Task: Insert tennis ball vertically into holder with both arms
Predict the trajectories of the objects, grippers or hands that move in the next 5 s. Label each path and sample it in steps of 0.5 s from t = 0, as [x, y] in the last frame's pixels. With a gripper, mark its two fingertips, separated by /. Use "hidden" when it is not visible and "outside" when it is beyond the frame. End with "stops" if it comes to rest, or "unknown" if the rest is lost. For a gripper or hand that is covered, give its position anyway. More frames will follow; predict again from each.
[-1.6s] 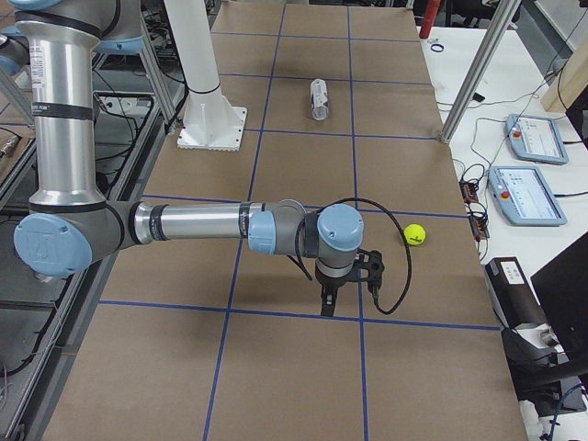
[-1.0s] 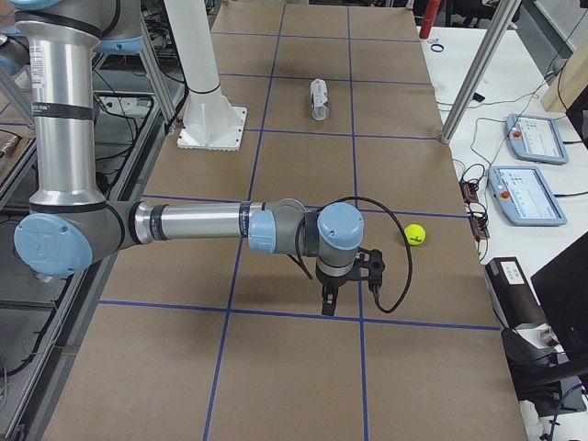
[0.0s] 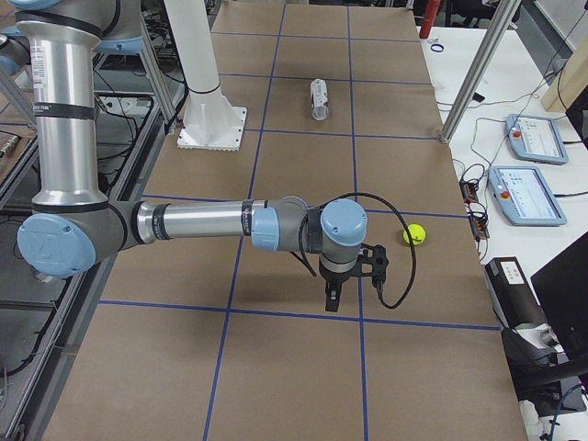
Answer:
white tennis ball can: [319, 99] [319, 99] [319, 99] [319, 99] [319, 99] [320, 99] [326, 100] [331, 100] stops
robot's left gripper: outside [376, 12]/[361, 18] [370, 39]/[352, 43] [356, 65]/[337, 68] [347, 81]/[326, 85] [339, 87]/[319, 90] [333, 95]/[313, 97] [336, 96]/[316, 98] [344, 99]/[324, 101] [347, 102]/[327, 105] [346, 105]/[327, 107]

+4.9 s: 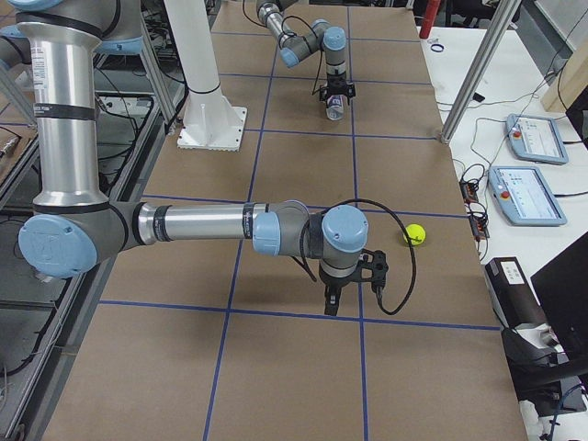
white tennis ball can: [334, 100] [334, 100] [334, 100] [334, 100] [335, 101] [337, 98] [341, 90] [341, 84] stops
robot's left gripper: [346, 105]/[327, 107] [346, 108]/[326, 109] [346, 112]/[326, 113] [345, 113]/[326, 114] [345, 113]/[326, 114] [344, 113]/[328, 114] [350, 101]/[334, 104] [354, 82]/[337, 88] [355, 75]/[339, 81] [355, 68]/[339, 72] [354, 66]/[338, 70]

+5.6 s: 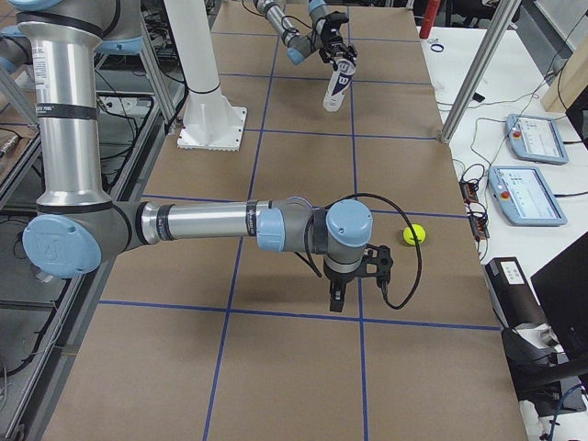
white tennis ball can: [338, 85] [336, 90] [334, 94] [332, 97] [332, 99] [332, 100] [330, 101] stops
robot's left gripper: [353, 68]/[337, 71] [347, 73]/[331, 75] [344, 75]/[329, 78] [344, 77]/[328, 80] [343, 79]/[328, 82] [344, 81]/[328, 84] [344, 80]/[328, 84] [344, 80]/[327, 84] [343, 80]/[325, 83] [343, 79]/[324, 82] [341, 70]/[321, 73]

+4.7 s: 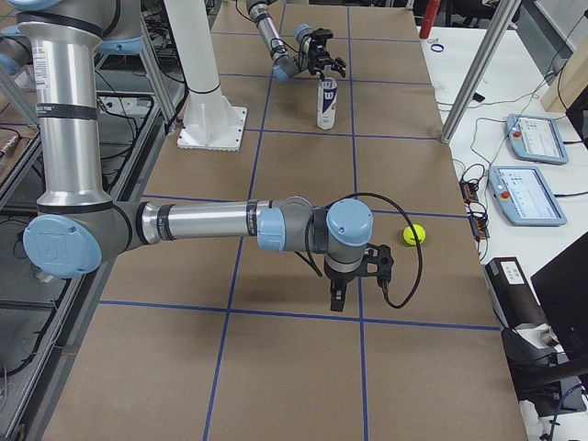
robot's left gripper: [343, 76]/[324, 80] [339, 67]/[319, 69] [337, 66]/[318, 67] [334, 74]/[315, 75] [332, 81]/[315, 83] [329, 91]/[311, 93] [328, 97]/[310, 99] [329, 99]/[311, 101] [329, 100]/[311, 102] [331, 103]/[313, 106] [332, 105]/[314, 107]
robot's right gripper: [338, 271]/[336, 304] [338, 270]/[336, 303] [338, 270]/[336, 303] [338, 271]/[336, 304] [338, 270]/[336, 303] [338, 270]/[336, 303] [339, 270]/[337, 303] [343, 260]/[343, 293] [342, 235]/[346, 265] [343, 225]/[349, 254] [346, 218]/[353, 247]

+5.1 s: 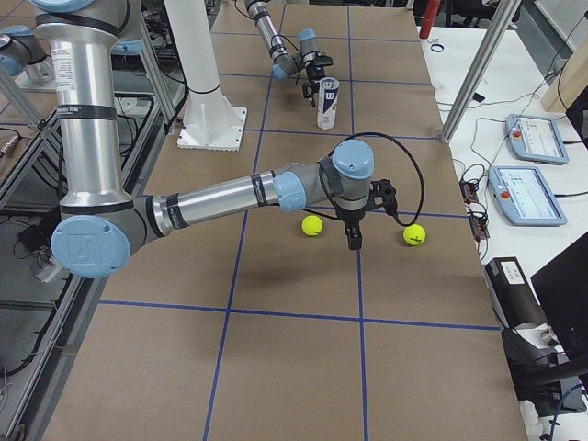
robot's right gripper: [346, 218]/[353, 246] [345, 211]/[354, 237] [344, 207]/[353, 232] [344, 203]/[352, 229] [343, 202]/[352, 227] [343, 202]/[351, 227] [344, 195]/[352, 220] [340, 195]/[348, 218] [336, 193]/[343, 215] [327, 197]/[333, 217] [320, 205]/[327, 225]

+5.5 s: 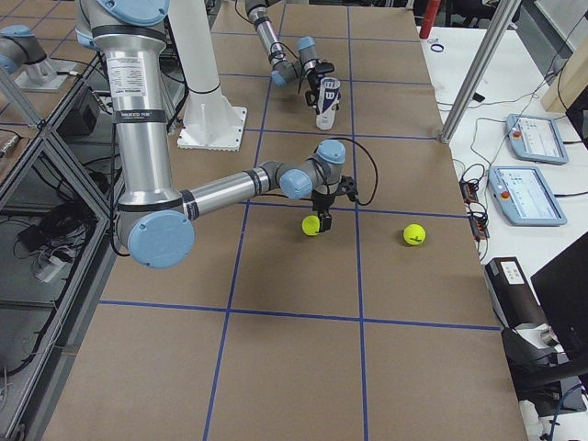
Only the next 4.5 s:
yellow tennis ball: [312, 225] [312, 225] [312, 223] [323, 203] [335, 169] [347, 135] [360, 101] [353, 90] [346, 80] [339, 70]
robot's right gripper: [316, 211]/[322, 231] [313, 215]/[319, 235] [314, 216]/[319, 231] [327, 196]/[331, 210] [345, 164]/[350, 178] [360, 123]/[364, 138] [365, 90]/[368, 106] [353, 61]/[356, 76] [344, 59]/[346, 72] [343, 62]/[345, 75]

